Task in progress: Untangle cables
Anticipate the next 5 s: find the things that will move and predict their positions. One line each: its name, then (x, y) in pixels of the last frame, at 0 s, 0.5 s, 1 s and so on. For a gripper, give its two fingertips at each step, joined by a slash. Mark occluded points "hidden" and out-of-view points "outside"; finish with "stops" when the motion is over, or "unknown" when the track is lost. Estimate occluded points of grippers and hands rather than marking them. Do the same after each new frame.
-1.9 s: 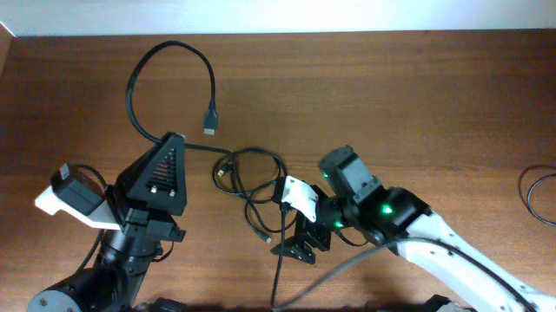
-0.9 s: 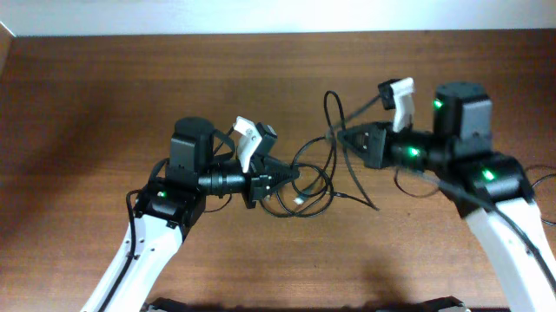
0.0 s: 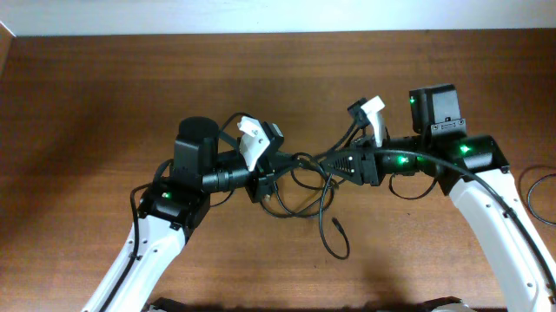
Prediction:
long loose black cable: (318, 194) (319, 189) (415, 135) (522, 82) (523, 88) (523, 94) (517, 100) (511, 107) (513, 103) (518, 95) (518, 95)
robot's left gripper: (297, 160)/(297, 160) (297, 152)/(297, 152) (275, 144)/(304, 169) stops
robot's right gripper: (321, 164)/(326, 159) (317, 168)/(323, 153) outside (499, 88)/(541, 89) (508, 98)/(533, 130) (460, 81)/(470, 116) (449, 86)/(463, 113) (531, 125)/outside outside outside (497, 130)/outside

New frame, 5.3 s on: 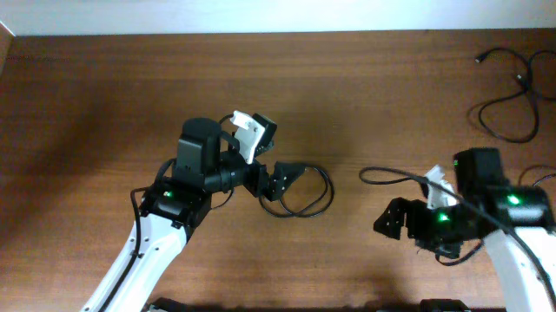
coiled black cable: (297, 191) (297, 189) (297, 187) (360, 138) (411, 105) (421, 99) stops
robot's left gripper: (274, 143)/(303, 168) (191, 154)/(229, 162) (123, 200)/(172, 190) stops
robot's right gripper: (377, 224)/(416, 237) (361, 229)/(393, 244) (310, 176)/(333, 163) (341, 141)/(341, 141) (441, 87)/(470, 89) (400, 137)/(438, 149) (392, 186)/(431, 191) (378, 221)/(415, 231) (340, 219)/(375, 218) (353, 180)/(392, 170) (435, 202)/(493, 194)

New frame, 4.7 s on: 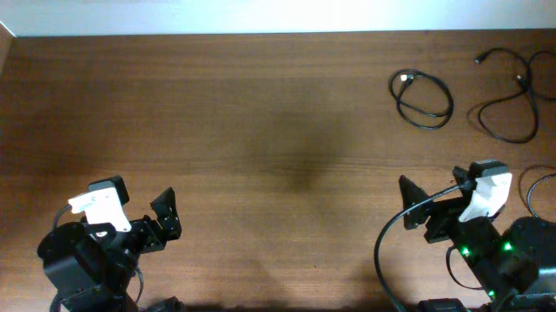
robot's left gripper: (123, 200)/(172, 190) (123, 200)/(172, 190) (123, 200)/(172, 190) (123, 200)/(172, 190) (148, 201)/(199, 205) (162, 234)/(215, 256) (172, 179)/(220, 193) (153, 189)/(200, 189) stops
robot's right gripper: (402, 177)/(451, 168) (431, 199)/(487, 196) (419, 183)/(465, 189) stops

